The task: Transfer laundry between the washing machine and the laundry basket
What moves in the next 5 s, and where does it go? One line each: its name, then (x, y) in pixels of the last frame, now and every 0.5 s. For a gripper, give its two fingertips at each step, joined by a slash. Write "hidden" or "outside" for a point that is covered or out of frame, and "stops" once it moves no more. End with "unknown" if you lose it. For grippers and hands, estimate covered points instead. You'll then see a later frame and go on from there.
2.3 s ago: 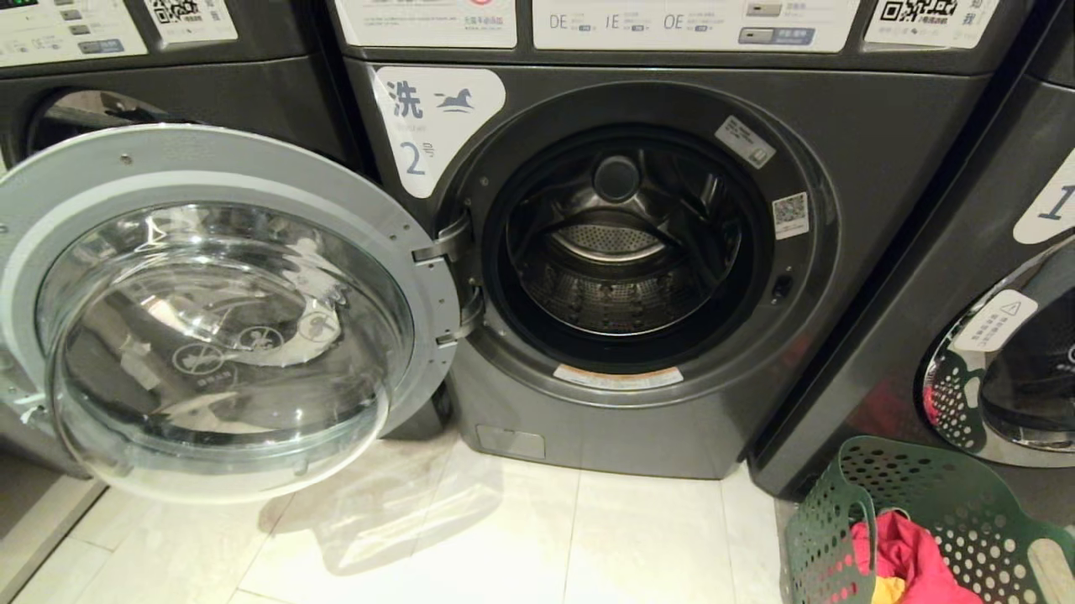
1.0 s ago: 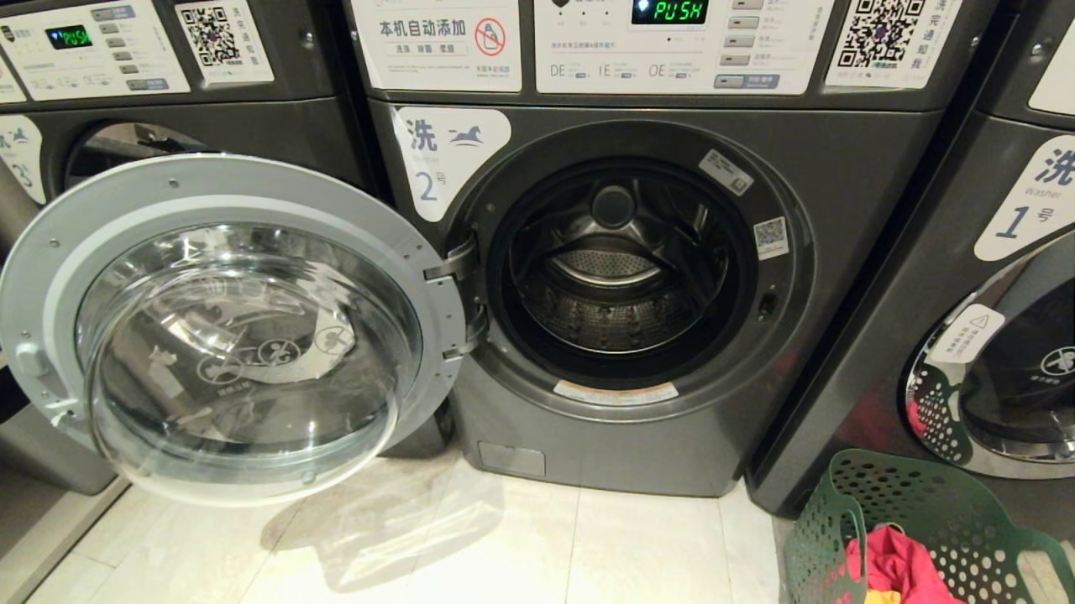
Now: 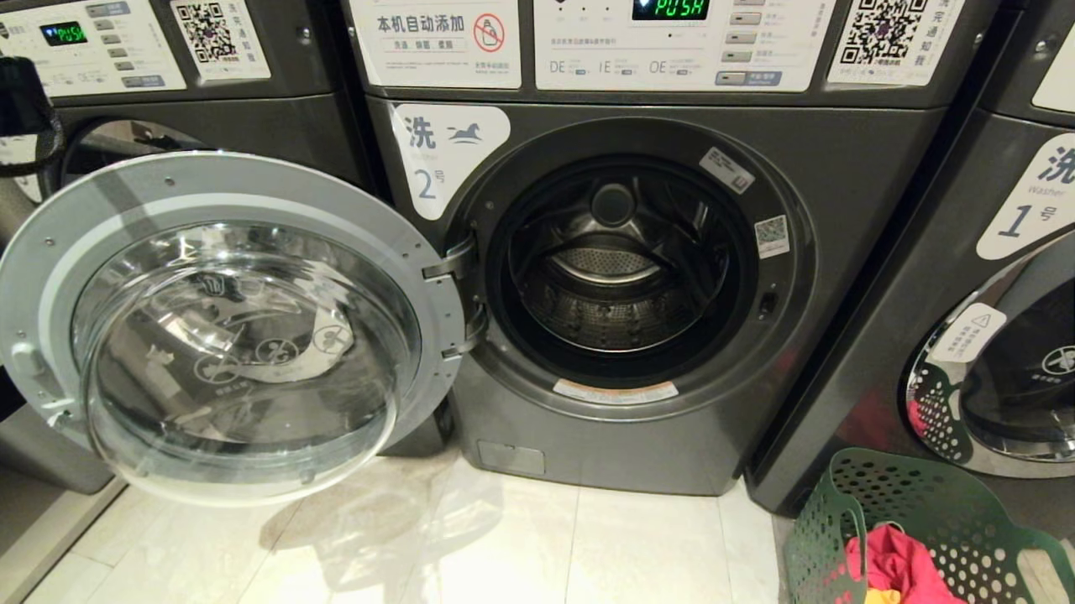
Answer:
round glass washing machine door: (230, 325) (230, 325) (227, 329) (213, 364) (228, 419) (252, 432) (285, 444) (395, 438) (550, 396) (622, 352) (635, 321)
left gripper: (47, 148)/(40, 158) (100, 163)/(95, 173) (148, 171)/(143, 181) (160, 169)/(155, 181) (191, 163)/(188, 176) (196, 177)/(193, 192) (215, 193)/(211, 208) (279, 211)/(274, 225) (358, 216)/(355, 232) (379, 212)/(376, 227) (278, 198)/(274, 213)

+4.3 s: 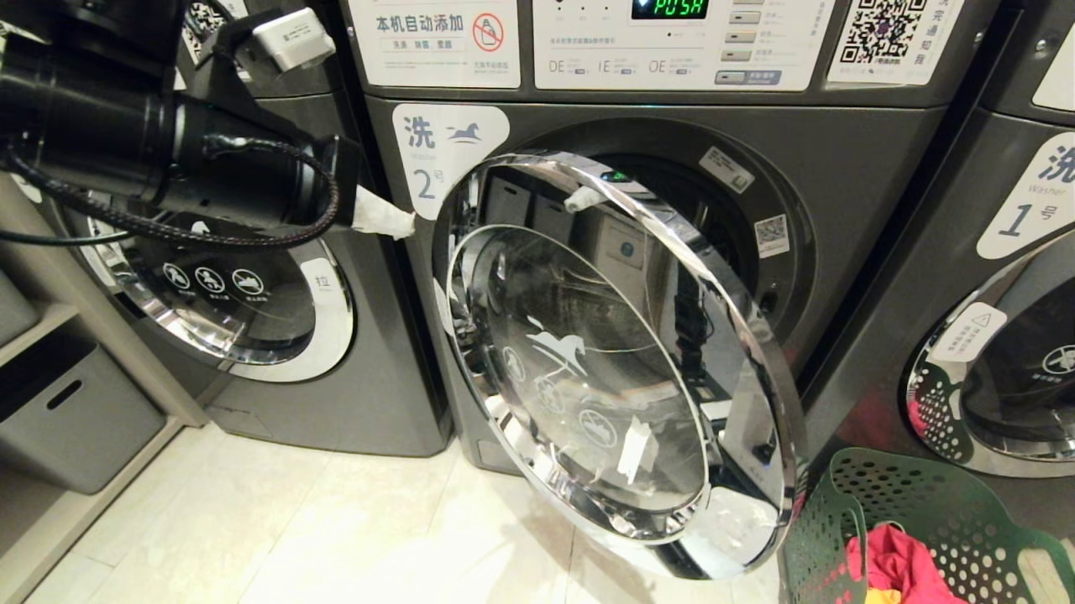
round glass washing machine door: (618, 362) (631, 331) (639, 312) (640, 314) (638, 304) (635, 291) (634, 283) (632, 276) stops
left gripper: (413, 216)/(410, 232) (311, 203)/(308, 218) (206, 206)/(205, 221) (96, 233)/(98, 251) (63, 255)/(67, 274) (48, 276)/(55, 296) (48, 283)/(55, 302) (54, 294)/(60, 311) (61, 309)/(65, 325) outside outside
right gripper: outside outside (940, 429)/(936, 443) (786, 411)/(784, 426) (765, 381)/(764, 396) (777, 347)/(775, 362) (778, 334)/(777, 348) (773, 317)/(771, 331) (764, 296)/(762, 310) (765, 323)/(763, 336) (828, 411)/(825, 423)

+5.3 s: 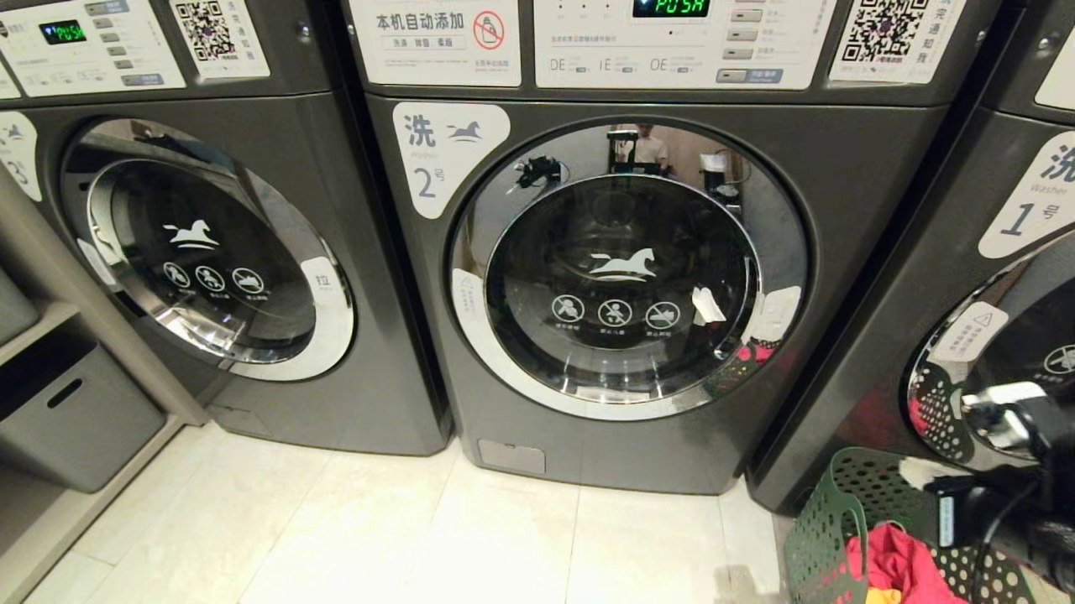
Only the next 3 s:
right gripper: (905, 463)/(902, 475) (1011, 581)/(1003, 591) outside outside outside outside outside

